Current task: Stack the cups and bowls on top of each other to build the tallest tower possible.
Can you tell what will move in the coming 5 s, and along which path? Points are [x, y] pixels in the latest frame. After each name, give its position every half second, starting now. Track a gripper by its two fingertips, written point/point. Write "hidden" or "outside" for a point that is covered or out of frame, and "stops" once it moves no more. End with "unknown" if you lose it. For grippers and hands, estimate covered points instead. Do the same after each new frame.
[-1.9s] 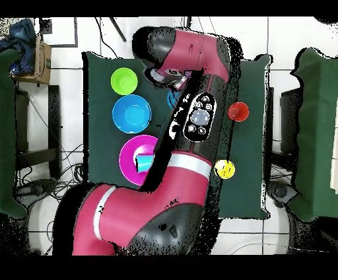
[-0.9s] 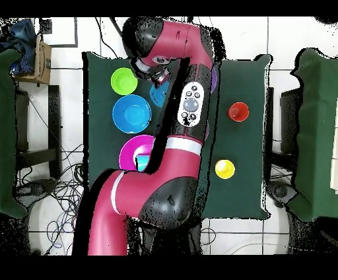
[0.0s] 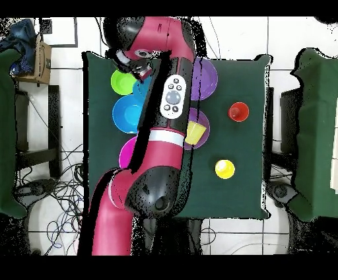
small translucent blue bowl: [147, 90] hidden hidden hidden [166, 81] stops
gripper: [141, 77]/[142, 78] [135, 73]/[142, 81] [135, 73]/[142, 81] [148, 75]/[155, 83] [162, 81]/[168, 89] [178, 86]/[185, 95] [196, 84]/[202, 94] [201, 92]/[207, 102] [201, 100]/[207, 110] [199, 106]/[205, 115] [196, 110]/[202, 119]

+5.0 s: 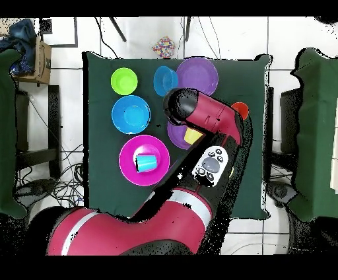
gripper: [196, 110]/[202, 119] [196, 110]/[202, 119] [195, 112]/[200, 121] [189, 115]/[195, 123] [188, 115]/[193, 123] [190, 113]/[196, 120] [194, 107]/[200, 115] [192, 105]/[196, 114] [192, 102]/[193, 112] [193, 104]/[193, 115] [194, 111]/[194, 122]

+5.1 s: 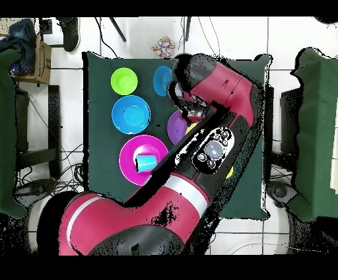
gripper: [195, 113]/[194, 123] [204, 107]/[203, 118] [214, 102]/[213, 112] [213, 109]/[212, 119] [204, 122]/[204, 131] [198, 132]/[198, 140] [195, 140]/[194, 147] [193, 149]/[193, 150] [196, 149]/[196, 149] [198, 141]/[198, 141] [201, 125]/[201, 125]

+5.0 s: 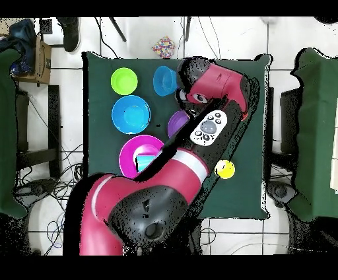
gripper: [201, 125]/[201, 125] [201, 120]/[201, 120] [202, 110]/[202, 110] [210, 100]/[210, 100] [209, 109]/[209, 109] [205, 111]/[205, 111] [200, 110]/[200, 110] [198, 112]/[198, 112] [199, 117]/[199, 117] [205, 127]/[205, 127] [209, 133]/[209, 133]

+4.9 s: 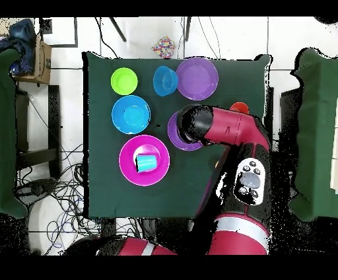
pale yellow cup: hidden hidden hidden hidden hidden [185, 119] [184, 122] [183, 123] [183, 124] [180, 124] [179, 125]
gripper: [209, 133]/[209, 133] [207, 133]/[207, 133] [200, 132]/[200, 132] [196, 134]/[196, 134] [195, 130]/[195, 130] [193, 125]/[193, 125] [191, 128]/[191, 128] [190, 130]/[190, 130] [189, 130]/[189, 130] [187, 130]/[187, 130] [187, 130]/[187, 130]

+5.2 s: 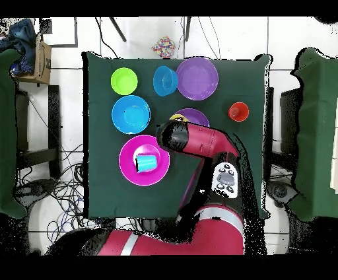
pale yellow cup: [179, 125] [179, 124] [185, 125] [189, 127] [191, 129] [194, 130] [192, 131] [188, 131] [184, 131] [185, 131] [186, 133]
gripper: [187, 130]/[187, 130] [189, 130]/[189, 130] [194, 131]/[194, 131] [199, 134]/[199, 134] [199, 135]/[199, 135] [201, 136]/[201, 136] [198, 138]/[198, 138] [192, 138]/[192, 138] [188, 137]/[188, 137] [184, 134]/[188, 142] [182, 136]/[186, 145]

